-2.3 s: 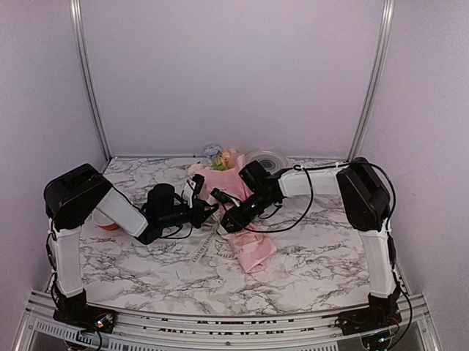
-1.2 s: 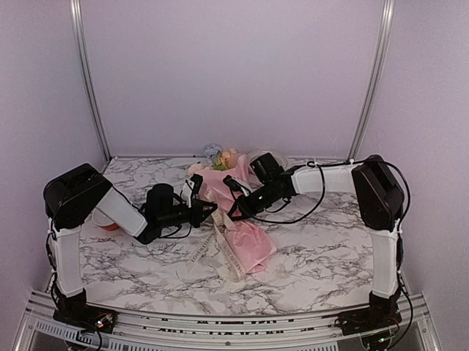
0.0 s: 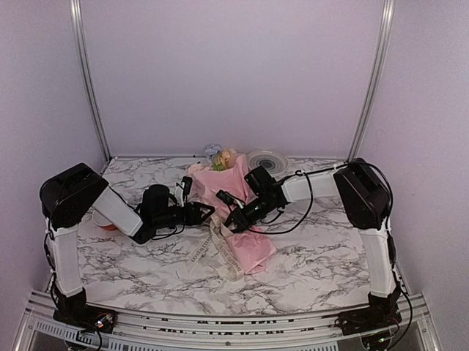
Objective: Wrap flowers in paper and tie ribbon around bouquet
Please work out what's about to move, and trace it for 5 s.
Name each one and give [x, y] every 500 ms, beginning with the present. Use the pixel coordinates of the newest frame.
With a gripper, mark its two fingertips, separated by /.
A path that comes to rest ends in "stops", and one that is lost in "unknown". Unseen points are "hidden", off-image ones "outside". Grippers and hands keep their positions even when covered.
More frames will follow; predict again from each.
robot's left gripper: [204, 210]/[214, 209] [192, 214]/[205, 213] [205, 235]/[209, 236] [214, 234]/[215, 234] [216, 232]/[216, 232] [215, 231]/[215, 231] [214, 230]/[215, 230] [209, 229]/[211, 230] [205, 237]/[207, 238] [212, 234]/[214, 234] [212, 233]/[212, 233]
robot's right gripper: [222, 233]/[223, 232] [220, 232]/[221, 231] [219, 231]/[220, 231] [216, 231]/[216, 231] [217, 231]/[217, 231] [217, 233]/[218, 233] [217, 234]/[217, 234] [220, 221]/[220, 221] [218, 226]/[218, 226] [216, 233]/[217, 232] [216, 232]/[217, 231]

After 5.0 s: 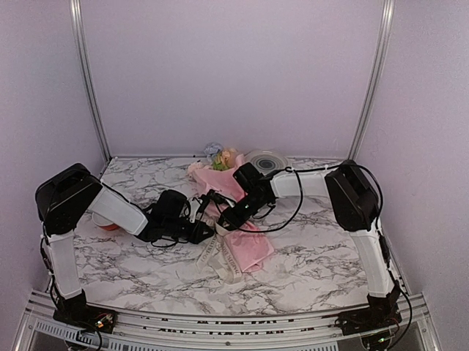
cream printed ribbon: [219, 251] [220, 251] [221, 251] [221, 250] [221, 246] [221, 240] [221, 237] [222, 236] [222, 235] [223, 234] [224, 230]
robot's left gripper: [212, 233]/[212, 233] [213, 233]/[214, 233] [215, 232]/[215, 232] [206, 233]/[210, 235] [202, 231]/[207, 237] [189, 215]/[200, 225] [200, 196]/[210, 205] [202, 194]/[212, 200] [209, 197]/[214, 200] [207, 211]/[207, 211] [200, 222]/[200, 222]
robot's right gripper: [216, 233]/[217, 232] [216, 233]/[217, 232] [216, 232]/[217, 232] [216, 231]/[216, 231] [218, 223]/[218, 223] [227, 217]/[227, 217] [232, 211]/[232, 211] [232, 212]/[232, 212] [232, 212]/[232, 212] [242, 213]/[242, 213] [255, 203]/[255, 203]

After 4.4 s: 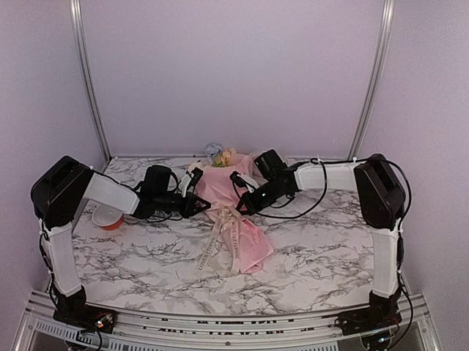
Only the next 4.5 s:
pink paper-wrapped flower bouquet: [230, 208] [231, 207] [232, 206] [231, 206] [229, 205] [226, 206] [223, 206] stops
cream printed ribbon: [223, 235] [224, 231] [226, 230] [228, 227] [229, 225] [226, 225] [222, 226] stops
robot's left gripper: [209, 205]/[210, 206] [200, 221]/[200, 221] [197, 224]/[197, 224] [195, 222]/[195, 222] [193, 222]/[193, 222] [182, 225]/[182, 225] [173, 213]/[181, 215] [143, 193]/[167, 196] [117, 185]/[145, 186] [105, 191]/[133, 193]
robot's right gripper: [237, 212]/[237, 212] [252, 204]/[252, 204] [280, 217]/[280, 217] [287, 219]/[287, 219] [289, 219]/[289, 219] [294, 217]/[294, 217] [263, 205]/[263, 205] [318, 175]/[334, 178] [354, 185]/[371, 193] [353, 184]/[371, 191]

